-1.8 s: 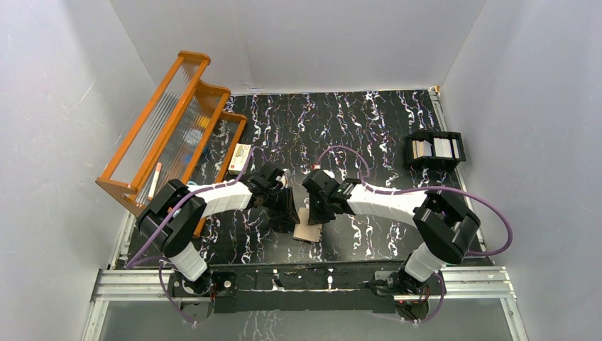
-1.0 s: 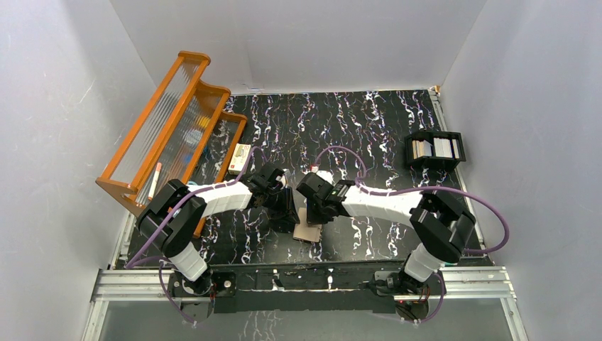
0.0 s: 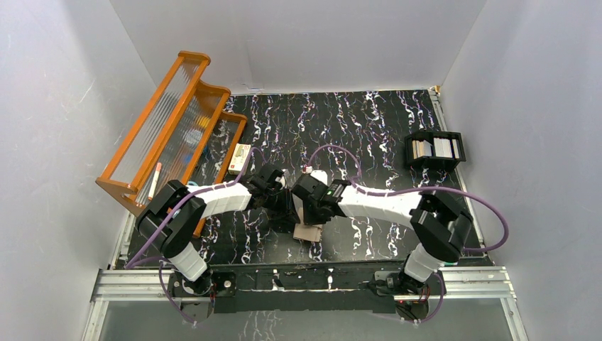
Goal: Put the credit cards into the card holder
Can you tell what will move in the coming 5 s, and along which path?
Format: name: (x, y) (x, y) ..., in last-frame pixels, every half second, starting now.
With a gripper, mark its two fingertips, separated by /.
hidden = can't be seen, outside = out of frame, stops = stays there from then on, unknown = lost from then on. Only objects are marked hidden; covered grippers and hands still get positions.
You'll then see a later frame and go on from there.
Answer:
robot's right gripper: (307, 222)/(310, 222) (312, 210)/(313, 210) (313, 220)/(315, 220) (312, 221)/(313, 221) (310, 223)/(311, 223) (310, 223)/(311, 223) (310, 223)/(311, 223) (307, 223)/(308, 223) (312, 216)/(318, 216) (317, 223)/(322, 224) (316, 222)/(320, 223)

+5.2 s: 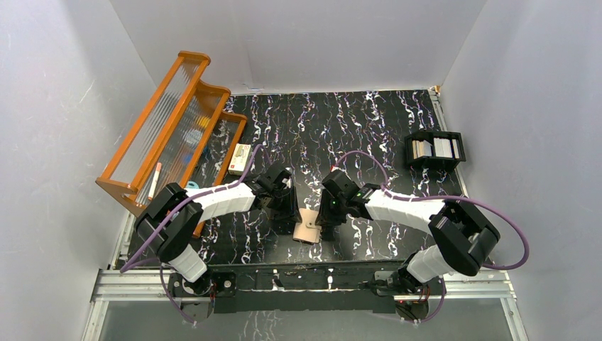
robot's left gripper: (295, 221)/(301, 220) (303, 215)/(310, 214) (307, 223)/(310, 222) (311, 223)/(312, 223) (309, 222)/(310, 222) (307, 222)/(309, 222) (306, 223)/(308, 222) (306, 223)/(308, 223) (306, 223)/(307, 223) (299, 213)/(305, 213) (274, 170)/(302, 171)
robot's right gripper: (317, 222)/(320, 223) (317, 223)/(321, 224) (317, 223)/(321, 224) (317, 224)/(321, 224) (317, 223)/(322, 224) (308, 218)/(312, 219) (310, 222)/(311, 222) (310, 224)/(311, 224) (311, 225)/(312, 225) (307, 218)/(314, 219) (322, 181)/(347, 183)

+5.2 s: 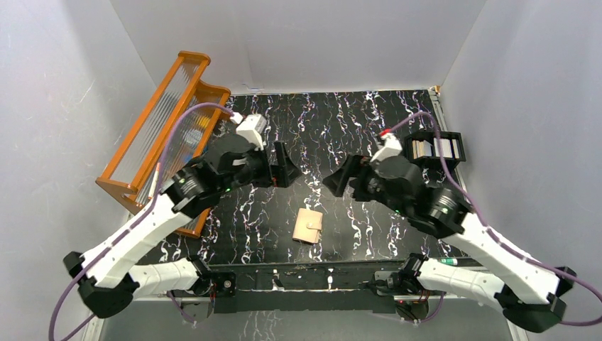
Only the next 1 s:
robot's left gripper: (273, 169)/(301, 171) (257, 180)/(284, 182) (255, 178)/(282, 180)
robot's right gripper: (325, 180)/(349, 182) (343, 176)/(367, 178) (345, 174)/(369, 176)

